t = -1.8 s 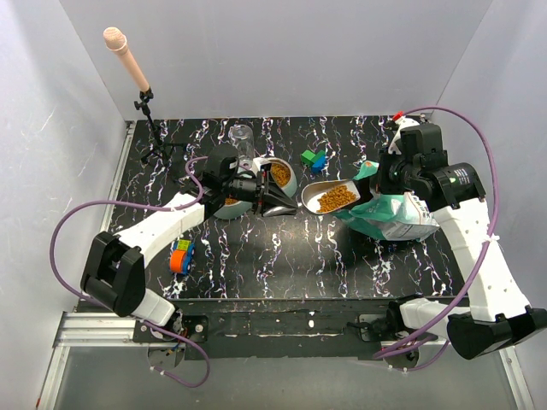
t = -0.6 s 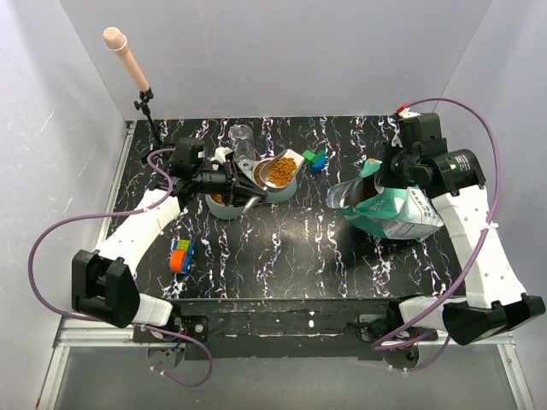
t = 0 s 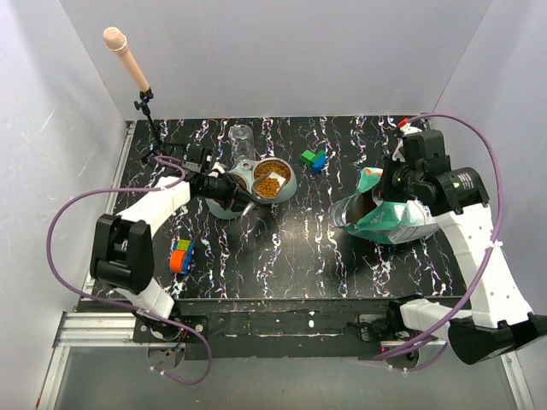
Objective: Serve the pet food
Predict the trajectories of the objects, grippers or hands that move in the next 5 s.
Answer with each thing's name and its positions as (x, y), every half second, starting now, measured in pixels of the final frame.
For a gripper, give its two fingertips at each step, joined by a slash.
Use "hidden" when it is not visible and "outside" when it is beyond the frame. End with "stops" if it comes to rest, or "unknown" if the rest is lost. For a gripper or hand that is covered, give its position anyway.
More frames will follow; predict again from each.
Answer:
metal scoop: (266, 189) (263, 185) (255, 182) (257, 178) (258, 178) (259, 180) (259, 183) (258, 186) (263, 192) (284, 209) (282, 225)
portion of brown kibble: (268, 186) (268, 182) (268, 178) (272, 175) stops
robot's left gripper: (259, 206)/(261, 202) (257, 199)/(259, 195) (250, 194)/(253, 190) (255, 181)/(258, 178) (257, 186)/(261, 183) (258, 189)/(261, 186) (257, 189)/(261, 186) (259, 187)/(262, 183) (257, 195)/(261, 191) (283, 229)/(287, 227) (265, 240)/(269, 239)
robot's right gripper: (377, 192)/(377, 192) (377, 206)/(377, 206) (373, 209)/(373, 209) (371, 210)/(371, 210) (371, 210)/(371, 210) (370, 210)/(370, 210) (370, 210)/(370, 210) (370, 210)/(370, 210) (370, 210)/(370, 210) (377, 203)/(377, 203) (385, 207)/(385, 207)

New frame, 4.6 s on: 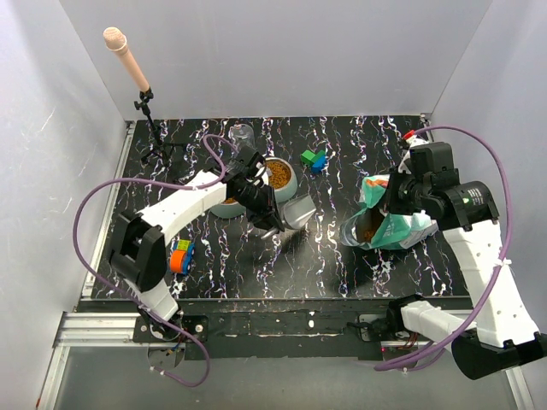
metal scoop: (292, 216) (278, 227) (268, 225) stops
teal dog food bag: (389, 218) (394, 218) (392, 218) (378, 221) (357, 225) (345, 230) (341, 234) (341, 231) (345, 219) (352, 212) (348, 211)
robot's left gripper: (279, 232)/(283, 230) (258, 240)/(262, 240) (237, 241)/(253, 242) (248, 219)/(276, 213) (292, 216)/(317, 215) (287, 207)/(310, 210) (296, 220)/(316, 225) (318, 217)/(320, 217) (321, 191)/(323, 191) (331, 176)/(333, 175) (324, 161)/(326, 160)
robot's right gripper: (380, 204)/(380, 204) (386, 206)/(386, 206) (378, 203)/(378, 203) (356, 208)/(356, 208) (326, 203)/(326, 203) (320, 209)/(320, 209) (320, 212)/(320, 212) (322, 216)/(333, 214) (337, 240)/(356, 223) (342, 224)/(362, 211) (356, 210)/(356, 210)

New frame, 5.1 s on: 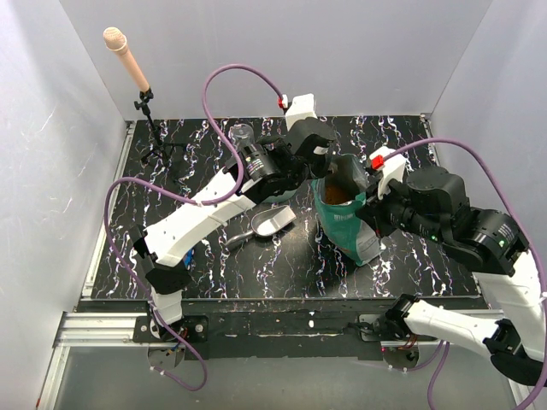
teal dog food bag: (347, 211) (340, 220) (337, 222) (338, 217) (340, 217) (340, 219) (341, 218) (344, 216) (348, 213) stops
robot's left gripper: (322, 158)/(324, 158) (328, 152)/(330, 152) (341, 146)/(342, 146) (342, 148)/(344, 147) (348, 150)/(349, 149) (352, 150)/(353, 149) (355, 151)/(359, 146) (306, 149)/(332, 151) (316, 177)/(347, 192) (325, 173)/(341, 182) (331, 175)/(333, 177)
robot's right gripper: (356, 211)/(356, 211) (324, 233)/(324, 233) (361, 214)/(379, 203) (356, 183)/(374, 181) (363, 172)/(375, 170) (342, 168)/(354, 155) (340, 169)/(341, 167) (353, 165)/(354, 165) (370, 165)/(370, 165) (372, 172)/(373, 172) (355, 171)/(375, 167)

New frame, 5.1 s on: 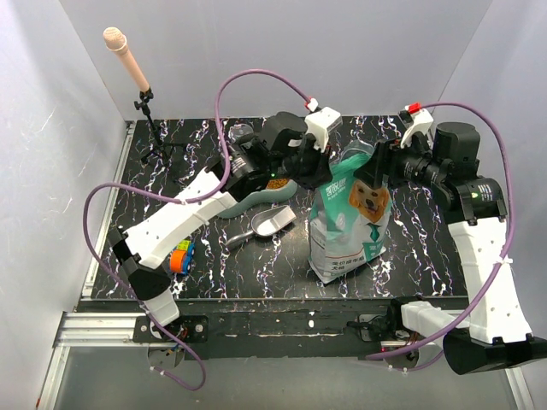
teal dog food bag: (349, 214) (338, 213) (334, 213) (331, 215) (327, 219) (321, 227) (318, 237) stops
robot's left gripper: (330, 176)/(332, 177) (311, 172)/(313, 173) (311, 176)/(312, 176) (309, 179)/(310, 179) (303, 188)/(304, 189) (297, 199)/(298, 200) (289, 206)/(290, 210) (288, 208)/(292, 221) (289, 213)/(289, 214) (288, 213)/(289, 214) (285, 216)/(286, 217)
robot's right gripper: (354, 171)/(374, 166) (358, 148)/(377, 155) (364, 162)/(374, 171) (350, 174)/(371, 165) (350, 186)/(368, 166) (344, 206)/(351, 190) (344, 206)/(345, 206) (343, 204)/(344, 200) (341, 196)/(351, 187) (339, 185)/(357, 177) (340, 188)/(350, 183)

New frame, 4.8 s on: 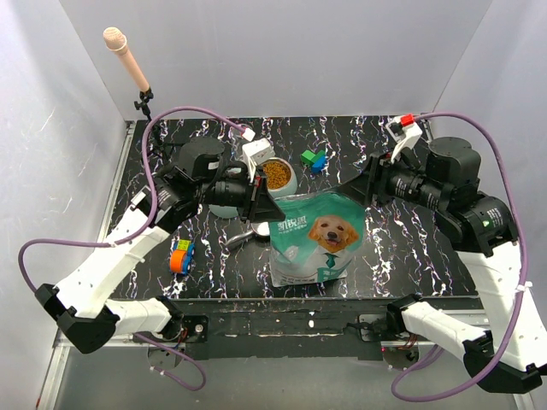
robot's left gripper: (286, 216)/(286, 217) (284, 217)/(285, 218) (281, 227)/(282, 229) (282, 224)/(283, 225) (283, 221)/(283, 223) (288, 220)/(294, 234) (293, 225)/(293, 227) (311, 219)/(320, 235) (316, 206)/(317, 207) stops
robot's right gripper: (339, 186)/(351, 181) (346, 190)/(346, 190) (340, 218)/(353, 193) (296, 228)/(298, 193) (318, 227)/(318, 212) (319, 222)/(319, 222) (338, 222)/(339, 215) (336, 218)/(336, 218) (338, 207)/(338, 207) (328, 213)/(331, 201) (337, 205)/(339, 199)

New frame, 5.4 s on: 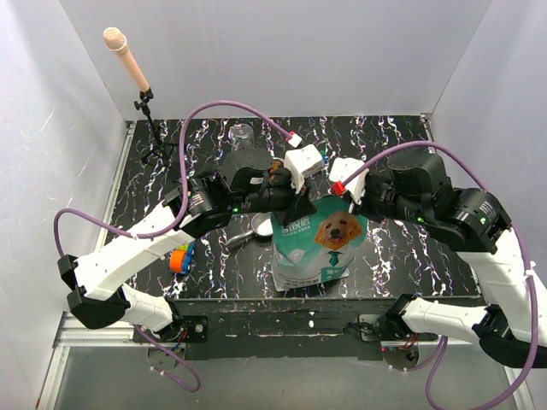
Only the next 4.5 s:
robot's left gripper: (316, 209)/(317, 211) (314, 209)/(316, 211) (297, 214)/(298, 216) (294, 213)/(295, 215) (290, 212)/(297, 223) (287, 214)/(289, 216) (287, 209)/(288, 210) (288, 211)/(290, 213) (293, 207)/(294, 208) (293, 208)/(295, 209)
robot's right gripper: (347, 196)/(347, 196) (351, 195)/(351, 195) (348, 197)/(348, 196) (310, 208)/(311, 200) (304, 208)/(304, 208) (302, 211)/(302, 205) (299, 201)/(299, 201) (310, 195)/(310, 195) (315, 192)/(318, 190) (324, 185)/(324, 185)

